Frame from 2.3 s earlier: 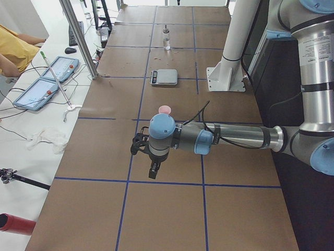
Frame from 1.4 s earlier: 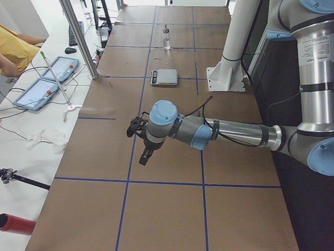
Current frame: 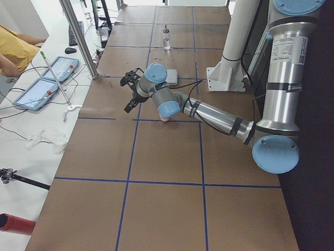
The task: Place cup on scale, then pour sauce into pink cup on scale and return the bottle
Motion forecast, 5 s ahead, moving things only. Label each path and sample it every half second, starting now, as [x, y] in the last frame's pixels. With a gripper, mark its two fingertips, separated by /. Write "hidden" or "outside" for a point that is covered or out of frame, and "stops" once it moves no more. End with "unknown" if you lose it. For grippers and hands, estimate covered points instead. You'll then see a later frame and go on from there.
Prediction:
pink cup: [165, 113] [165, 113] [165, 113] [165, 112] [165, 111] [164, 103] [162, 83] [163, 71] [164, 69] stops
robot's left gripper: [130, 111]/[140, 100] [150, 111]/[154, 99] [159, 114]/[160, 107] [162, 118]/[163, 111] [165, 116]/[165, 114] [165, 110]/[165, 110] [161, 87]/[161, 86] [164, 71]/[164, 70] [166, 71]/[166, 71] [167, 72]/[166, 71] [166, 73]/[168, 64]

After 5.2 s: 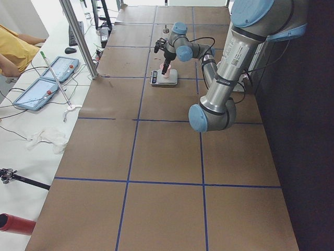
robot's left gripper: [162, 75]/[166, 66] [139, 94]/[148, 87] [124, 141]/[134, 129] [142, 178]/[149, 159] [150, 180]/[154, 160] [150, 178]/[154, 159] stops
robot's right gripper: [166, 2]/outside [167, 3]/outside [172, 14]/[172, 10] [179, 31]/[179, 26] [180, 40]/[180, 36] [176, 44]/[176, 39] [174, 43]/[174, 38] [171, 42]/[170, 36] [168, 41]/[167, 35] stops

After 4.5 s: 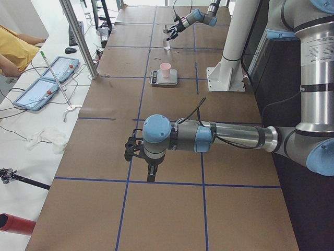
clear glass sauce bottle: [166, 39] [166, 39] [165, 37] [163, 34] [161, 31] [160, 34] [159, 40] [159, 45] [158, 44] [157, 43] [157, 42]
robot's right gripper: [167, 40]/[167, 34] [166, 39]/[166, 34] [164, 38]/[164, 33] [163, 34]/[162, 29] [160, 33]/[159, 27] [158, 34]/[156, 28] [158, 46]/[156, 38] [160, 53]/[158, 45] [159, 51]/[157, 45] [158, 48]/[156, 44] [157, 47]/[156, 43]

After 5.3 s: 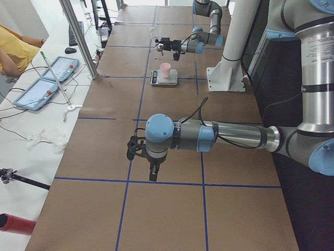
clear glass sauce bottle: [157, 41] [157, 41] [156, 41] [156, 41] [157, 41] [158, 42] [158, 41] [157, 39] [160, 39] [163, 40] [164, 40]
robot's left gripper: [154, 176]/[157, 157] [154, 176]/[157, 157] [154, 176]/[157, 157] [154, 176]/[157, 157] [154, 176]/[157, 157] [153, 176]/[157, 156] [153, 174]/[156, 155] [152, 172]/[156, 153] stops
robot's right gripper: [157, 47]/[156, 43] [157, 47]/[156, 43] [157, 47]/[156, 43] [158, 49]/[156, 44] [159, 50]/[156, 44] [161, 50]/[158, 42] [159, 47]/[156, 38] [157, 45]/[155, 37] [158, 44]/[157, 38] [161, 41]/[161, 36] [163, 39]/[162, 35]

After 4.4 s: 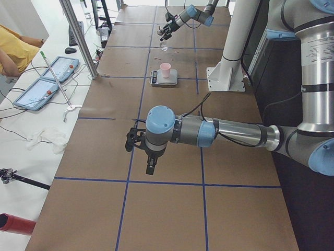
robot's right gripper: [161, 42]/[160, 37] [163, 39]/[162, 35] [163, 40]/[163, 36] [164, 41]/[164, 37] [164, 41]/[163, 37] [165, 42]/[164, 35] [169, 44]/[167, 38] [174, 42]/[172, 36] [176, 35]/[173, 29] [170, 21]/[167, 16] [166, 8]/[164, 4]

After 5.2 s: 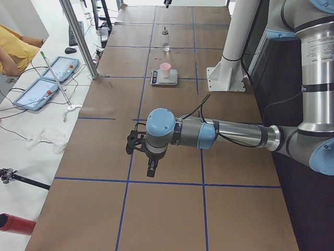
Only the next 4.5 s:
robot's left gripper: [152, 173]/[156, 154] [152, 174]/[156, 155] [154, 177]/[158, 157] [156, 177]/[159, 158] [156, 179]/[159, 159] stops
robot's right gripper: [164, 6]/[163, 2] [166, 2]/outside [172, 3]/outside stops

